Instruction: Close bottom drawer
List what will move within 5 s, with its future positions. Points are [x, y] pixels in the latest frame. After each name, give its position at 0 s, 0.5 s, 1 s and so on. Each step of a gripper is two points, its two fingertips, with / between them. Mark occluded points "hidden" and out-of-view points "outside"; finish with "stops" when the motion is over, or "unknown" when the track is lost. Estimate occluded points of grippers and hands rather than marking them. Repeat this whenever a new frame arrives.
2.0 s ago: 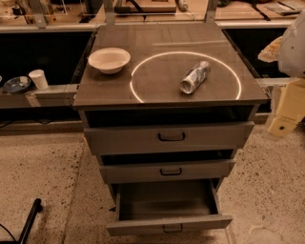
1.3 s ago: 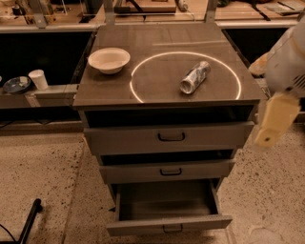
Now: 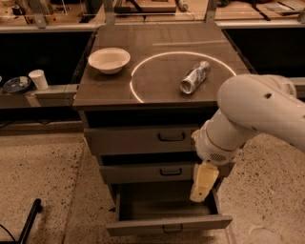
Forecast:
robot gripper with yellow fingers: [194, 201]/[192, 136] [187, 215]/[186, 151] [182, 222]/[182, 159] [177, 226]/[177, 164] [175, 233]/[173, 182] [174, 241]/[169, 206] [170, 242]/[164, 224] [168, 242]/[165, 234] [165, 242]/[164, 242] [163, 242]/[162, 242] [157, 242]/[156, 242]

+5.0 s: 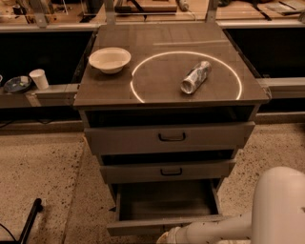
grey drawer with black handle: [168, 208] [168, 208] [168, 208] [168, 208] [168, 208] [168, 208] [168, 208] [168, 208] [166, 196] stops
robot gripper with yellow fingers: [157, 242]/[156, 242] [155, 242]/[155, 242] [153, 242]/[153, 242] [148, 242]/[147, 240] [142, 242]/[142, 239] [139, 239]/[138, 236] [137, 238]/[137, 235] [138, 242]/[137, 231] [145, 242]/[145, 214] [143, 242]/[143, 217] [138, 242]/[140, 220]

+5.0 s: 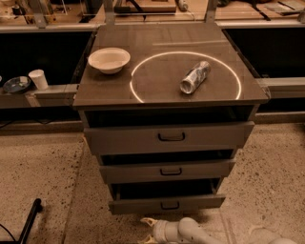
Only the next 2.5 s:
robot gripper with yellow fingers: [138, 242]/[140, 220] [140, 228]/[141, 222] [143, 219]/[142, 216] [143, 217]/[143, 214] [142, 223]/[143, 209] [141, 230]/[144, 204]

